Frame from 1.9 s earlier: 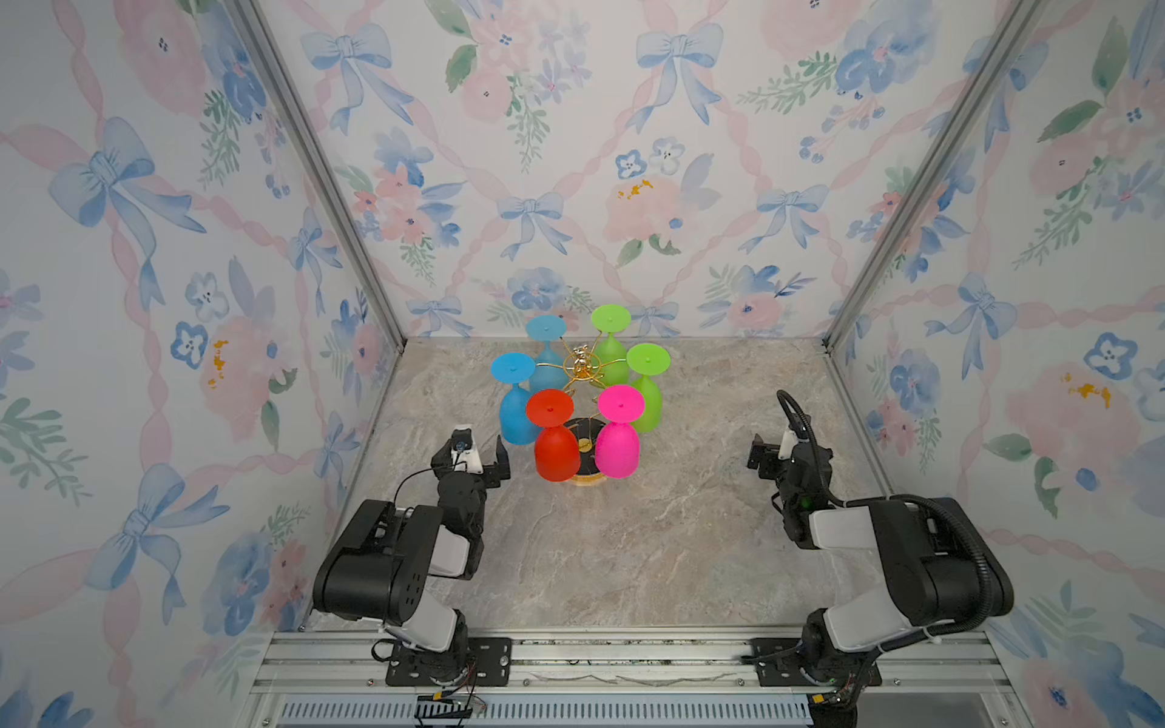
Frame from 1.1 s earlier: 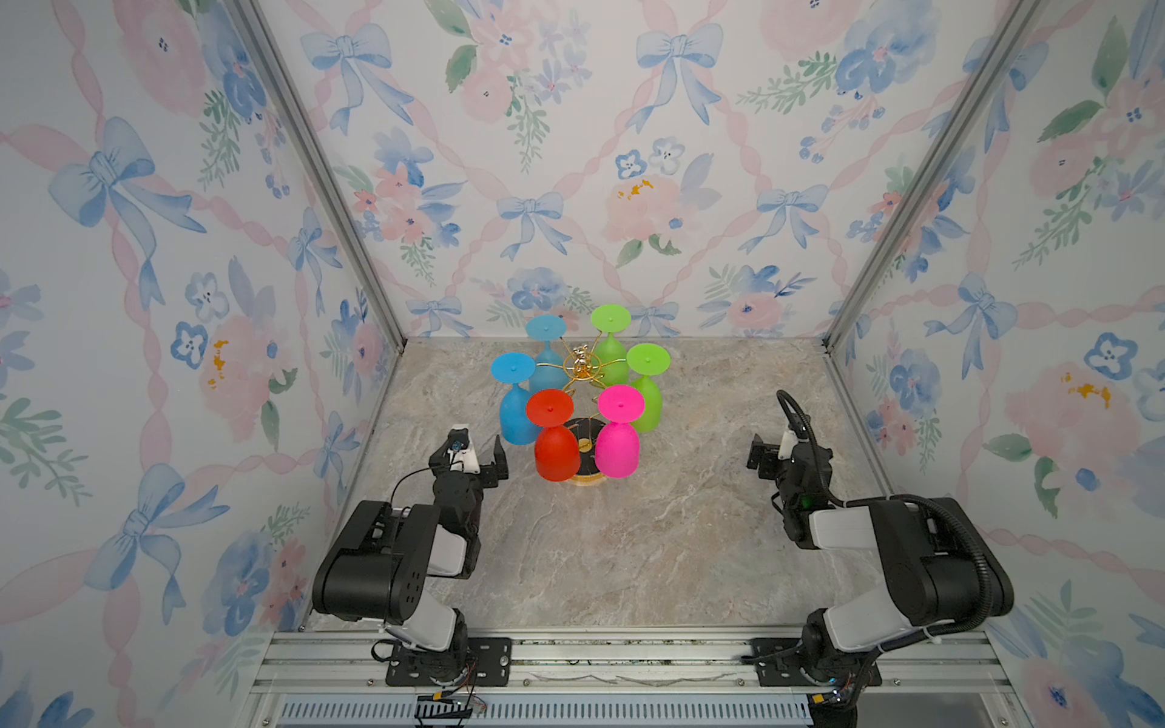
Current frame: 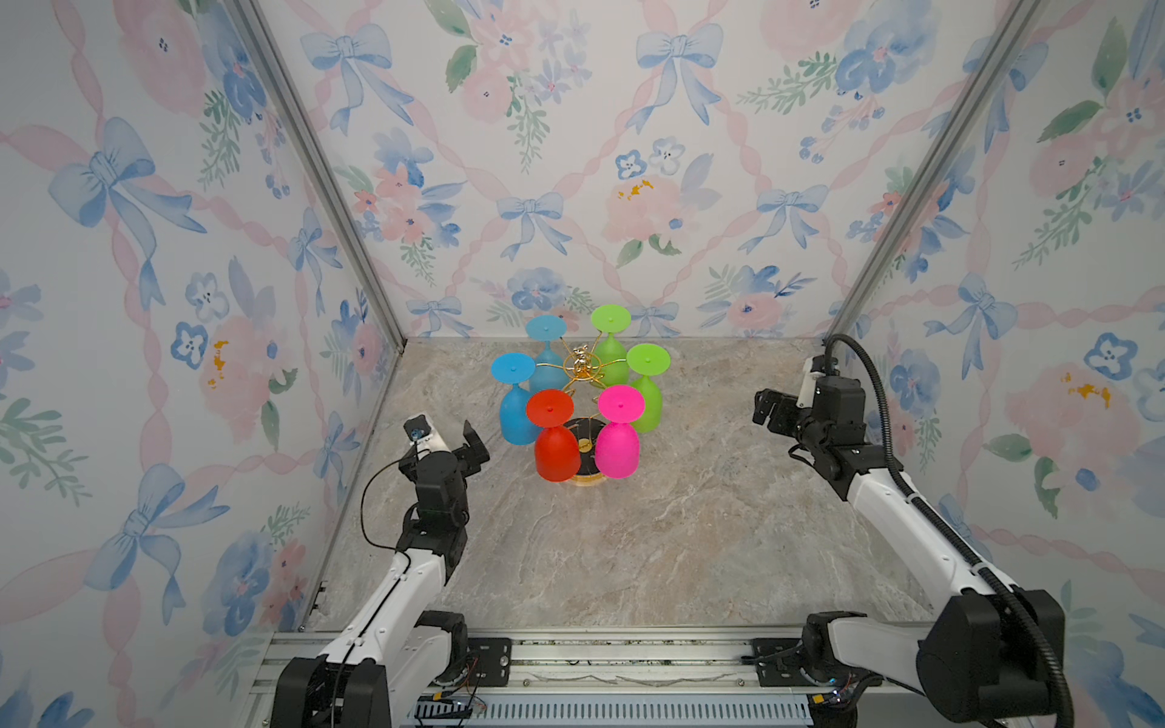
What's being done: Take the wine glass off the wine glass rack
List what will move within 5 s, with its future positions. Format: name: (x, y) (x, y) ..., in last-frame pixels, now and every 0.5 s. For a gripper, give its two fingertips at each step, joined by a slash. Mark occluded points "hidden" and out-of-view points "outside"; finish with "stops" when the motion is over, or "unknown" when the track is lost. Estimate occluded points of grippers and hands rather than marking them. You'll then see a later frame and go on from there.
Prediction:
pink wine glass: (619, 435) (619, 435) (619, 435) (619, 435) (619, 435) (619, 435) (618, 428) (616, 424) (611, 423) stops
robot's left gripper: (420, 443)/(467, 424) (422, 417)/(473, 406) (453, 415)/(502, 417) (461, 416)/(509, 422) (457, 417)/(505, 421) (450, 415)/(498, 419) stops
robot's right gripper: (757, 395)/(801, 407) (730, 399)/(759, 413) (687, 390)/(703, 402) (654, 399)/(662, 408) (641, 398)/(646, 406) (637, 396)/(640, 401) (637, 396)/(637, 397) (636, 389)/(636, 390) (632, 388)/(632, 389) (627, 386)/(627, 386) (623, 383)/(623, 383)

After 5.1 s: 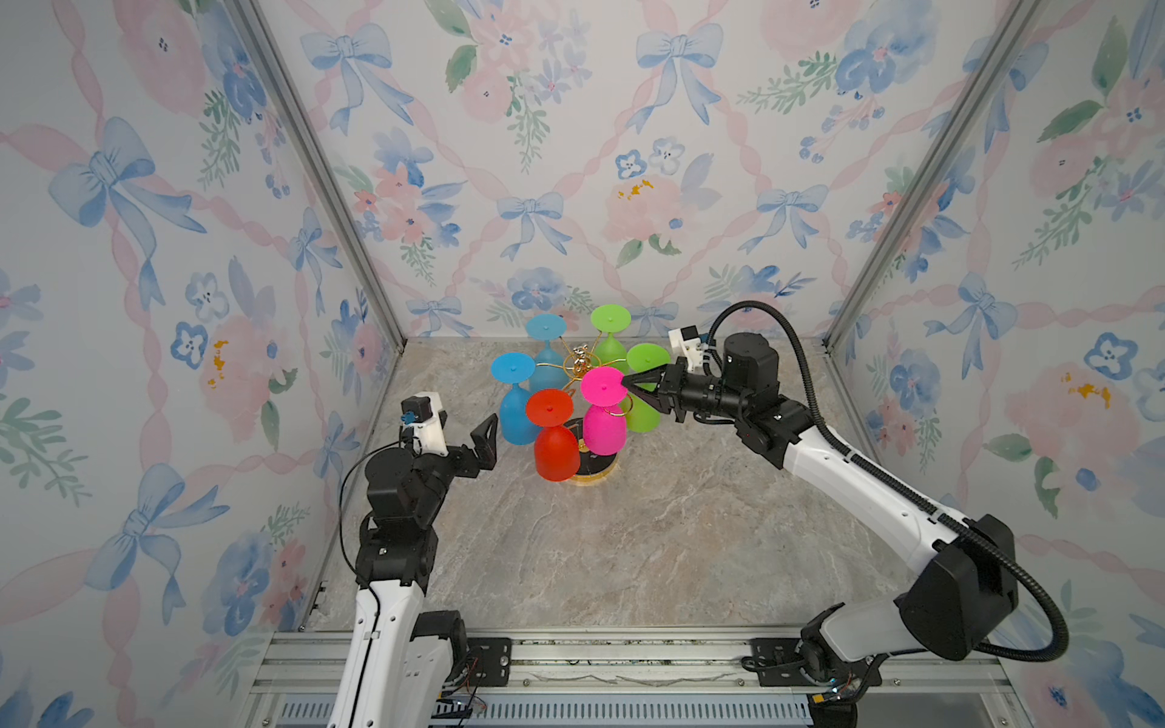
pink wine glass: (604, 415) (599, 419) (603, 428) (617, 436) (630, 443) (638, 447) (631, 451) (642, 456) (648, 454) (651, 449) (656, 448)
robot's left gripper: (446, 414)/(494, 417) (445, 414)/(493, 417) (445, 415)/(493, 417) (449, 419)/(495, 419) (459, 428)/(503, 430) (514, 453)/(540, 465) (548, 474)/(570, 487) (592, 470)/(612, 482) (611, 465)/(628, 477) (619, 463)/(633, 473) (617, 459)/(633, 468)
robot's right gripper: (622, 382)/(623, 382) (615, 385)/(616, 386) (616, 396)/(616, 397) (629, 407)/(630, 407) (642, 422)/(642, 422) (649, 435)/(649, 435) (640, 443)/(640, 443) (651, 455)/(651, 454) (661, 454)/(662, 453) stops

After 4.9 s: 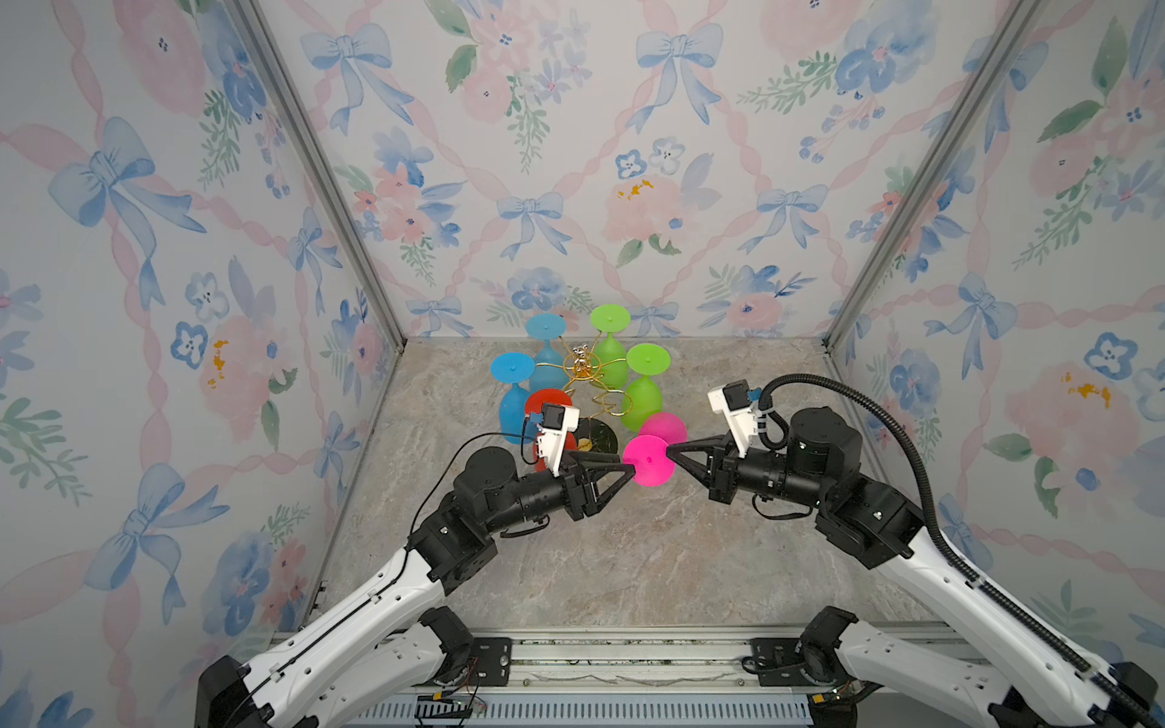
pink wine glass: (655, 448) (655, 449) (647, 446) (642, 449) (646, 457) (679, 476) (691, 485) (682, 486) (675, 480) stops
robot's left gripper: (618, 459)/(633, 469) (623, 463)/(636, 470) (631, 466)/(638, 471) (634, 470)/(636, 471) (639, 480)/(640, 481) (683, 532)/(684, 533) (683, 534)/(684, 537) (675, 540)/(675, 542) (660, 530)/(660, 531) (651, 523)/(650, 524) (648, 522)/(648, 523)
robot's right gripper: (667, 451)/(667, 451) (668, 453)/(668, 453) (663, 448)/(663, 448) (663, 452)/(664, 451) (674, 476)/(694, 455) (723, 439)/(761, 434) (727, 426)/(761, 442) (732, 427)/(761, 443) (715, 430)/(739, 440) (704, 437)/(725, 442) (690, 435)/(708, 438)

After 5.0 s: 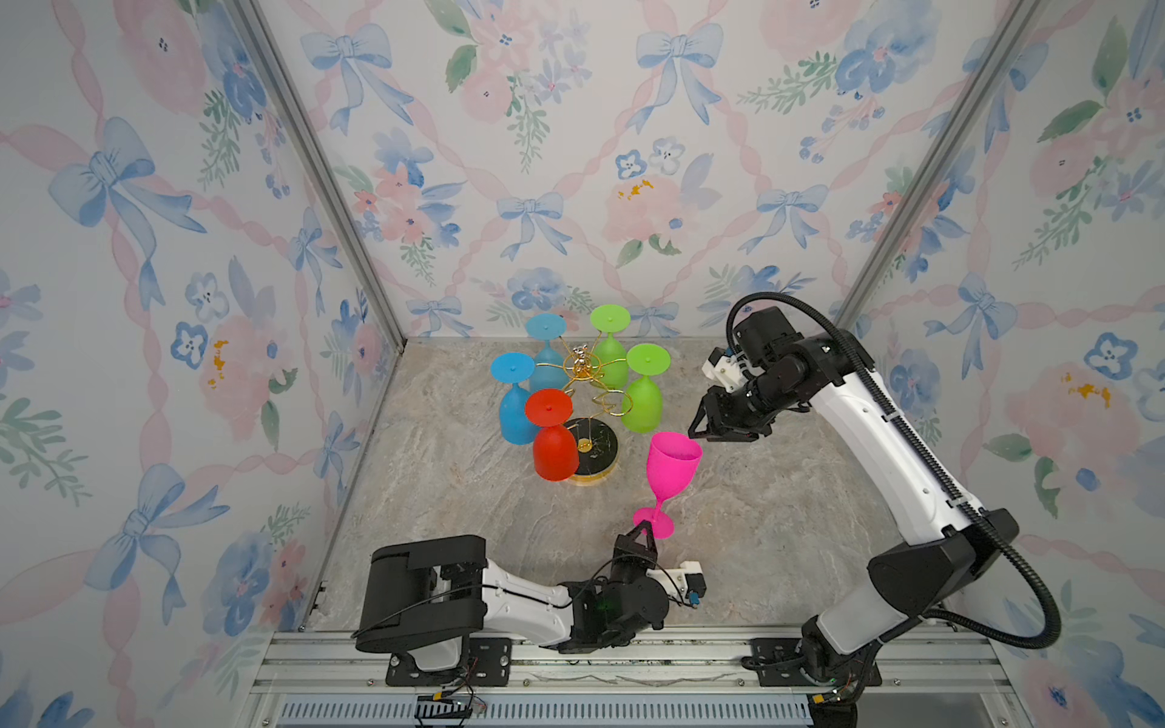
pink wine glass: (668, 477) (666, 475) (666, 475) (668, 473) (675, 464) (683, 455) (706, 450) (726, 417) (715, 382) (702, 368) (697, 370)
robot's left gripper: (648, 522)/(648, 523) (646, 520)/(646, 521) (645, 519)/(645, 520) (645, 519)/(644, 520) (647, 518)/(645, 526) (650, 508)/(652, 533) (633, 481)/(659, 519) (574, 472)/(618, 503) (525, 478)/(573, 498) (490, 473)/(543, 484) (468, 465)/(523, 469)
robot's right gripper: (690, 434)/(708, 438) (687, 441)/(703, 443) (686, 446)/(696, 447) (690, 448)/(692, 448) (693, 449)/(695, 449) (707, 435)/(708, 435) (735, 431)/(736, 431) (755, 403)/(756, 403) (743, 370)/(744, 370) (727, 355)/(728, 355) (721, 355)/(722, 355)

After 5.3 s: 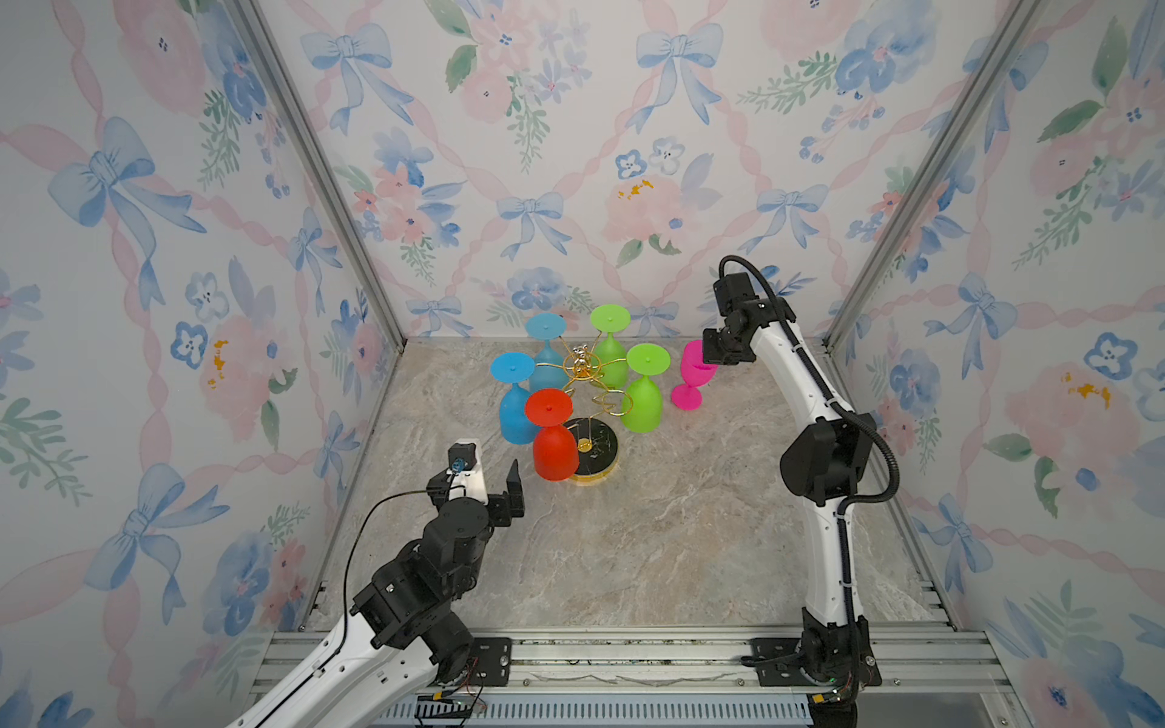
robot's right gripper: (719, 357)/(720, 357) (717, 354)/(717, 354) (714, 355)/(717, 355) (709, 352)/(720, 353) (711, 333)/(735, 336) (710, 341)/(740, 347) (706, 346)/(733, 355) (695, 347)/(713, 358) (681, 348)/(692, 361) (672, 350)/(680, 361) (664, 352)/(671, 361)

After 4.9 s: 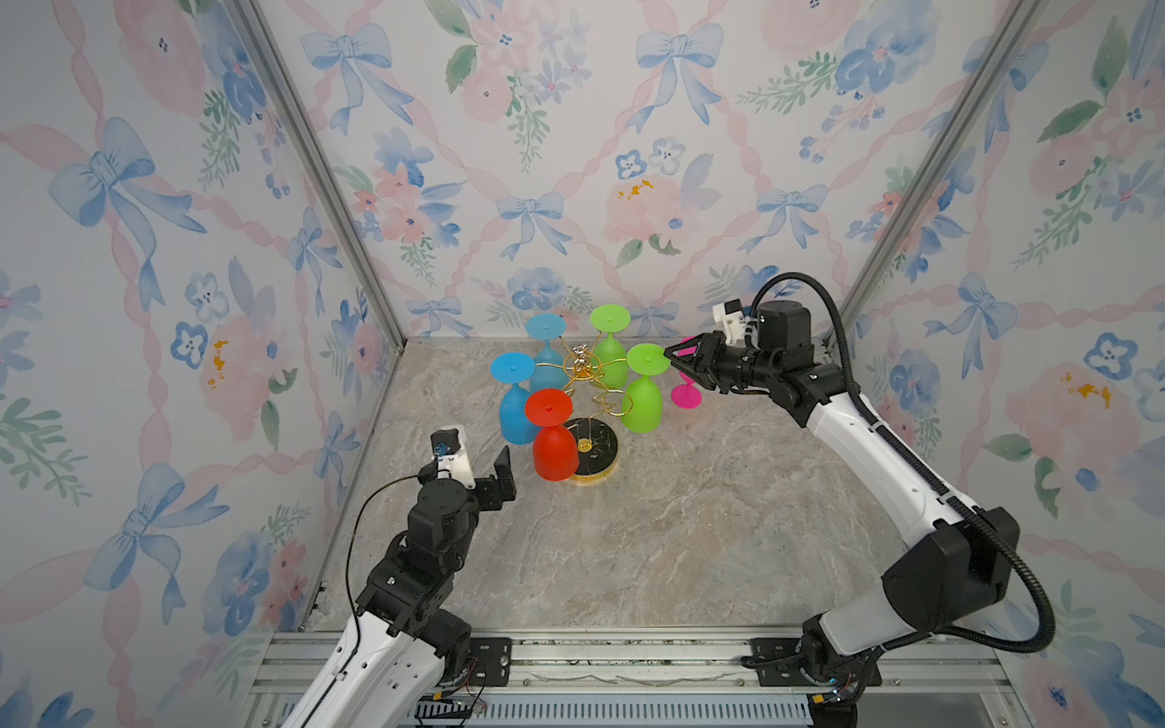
green wine glass: (644, 391) (644, 391) (646, 389) (647, 386) (643, 387) (636, 387) (630, 386) (635, 391) (647, 404) (661, 418) (681, 437)
robot's left gripper: (454, 453)/(506, 450) (454, 453)/(506, 449) (453, 453)/(505, 449) (452, 453)/(504, 450) (452, 454)/(505, 450) (452, 454)/(505, 450) (452, 454)/(505, 450) (451, 453)/(503, 450) (459, 453)/(511, 452) (496, 444)/(541, 456) (544, 464)/(575, 483)
robot's right gripper: (665, 352)/(672, 361) (661, 353)/(666, 360) (662, 354)/(664, 357) (661, 352)/(661, 353) (655, 354)/(655, 354) (649, 353)/(649, 353) (642, 352)/(642, 353) (644, 354)/(644, 355) (654, 366)/(655, 366) (674, 389)/(675, 390) (686, 414)/(686, 414)

